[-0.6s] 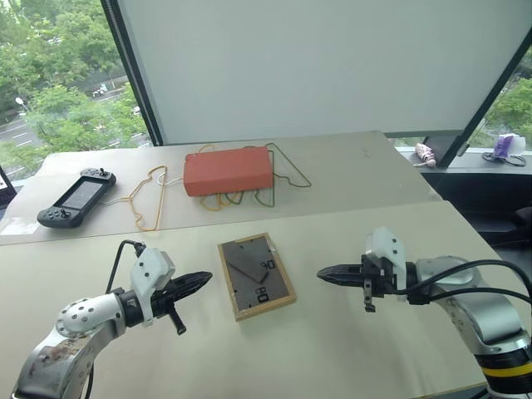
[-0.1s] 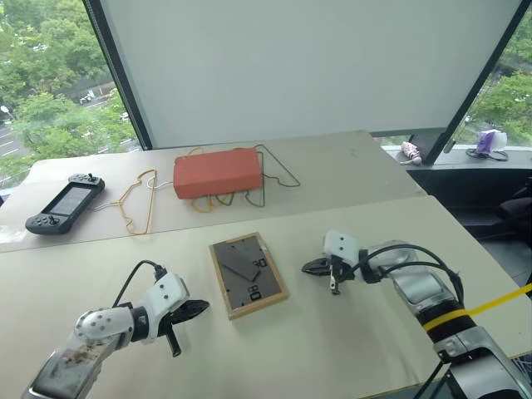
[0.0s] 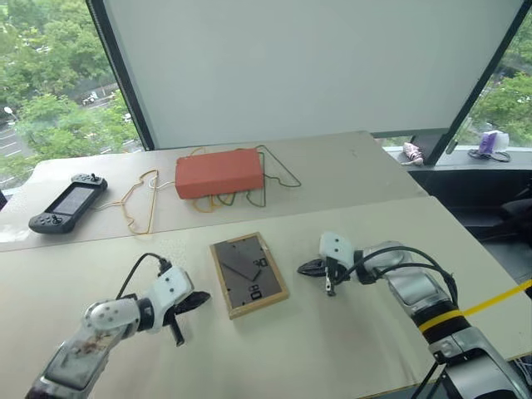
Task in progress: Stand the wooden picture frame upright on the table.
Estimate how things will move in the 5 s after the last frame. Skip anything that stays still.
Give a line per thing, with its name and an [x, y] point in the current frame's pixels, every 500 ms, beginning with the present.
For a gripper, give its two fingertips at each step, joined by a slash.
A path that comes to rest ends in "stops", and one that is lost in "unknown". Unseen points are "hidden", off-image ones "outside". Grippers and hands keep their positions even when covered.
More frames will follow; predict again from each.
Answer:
left gripper: [210, 294]/[210, 296] [215, 290]/[215, 292] [219, 286]/[219, 288] [208, 282]/[208, 284] [210, 271]/[209, 288] [224, 271]/[220, 299] [235, 279]/[227, 309] [236, 283]/[230, 300] [238, 287]/[232, 301] [241, 287]/[235, 299] [242, 287]/[236, 299]
right gripper: [297, 269]/[297, 271] [290, 280]/[290, 282] [284, 290]/[284, 292] [303, 292]/[303, 294] [302, 283]/[302, 285] [288, 283]/[288, 285] [279, 291]/[280, 293] [282, 293]/[282, 295] [304, 243]/[305, 241] [244, 251]/[246, 249] [230, 263]/[232, 261]

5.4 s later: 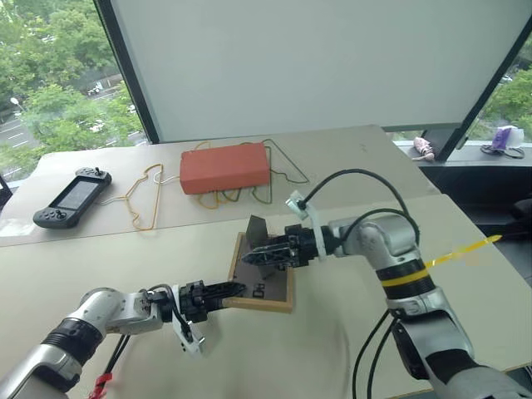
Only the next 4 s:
wooden picture frame: [262, 272] [254, 268] [253, 268] [249, 266] [254, 258] [268, 210] [266, 251] [267, 261] [266, 259]
left gripper: [247, 287]/[241, 299] [241, 284]/[235, 298] [239, 284]/[234, 298] [238, 281]/[232, 296] [221, 249]/[229, 277] [205, 241]/[225, 268] [205, 240]/[226, 268] [205, 246]/[227, 276] [167, 249]/[195, 259]
right gripper: [241, 259]/[243, 258] [327, 261]/[324, 299] [265, 268]/[270, 303] [265, 278]/[268, 296] [274, 263]/[271, 279] [286, 203]/[292, 188] [287, 235]/[292, 220] [316, 245]/[319, 231] [334, 247]/[361, 241]

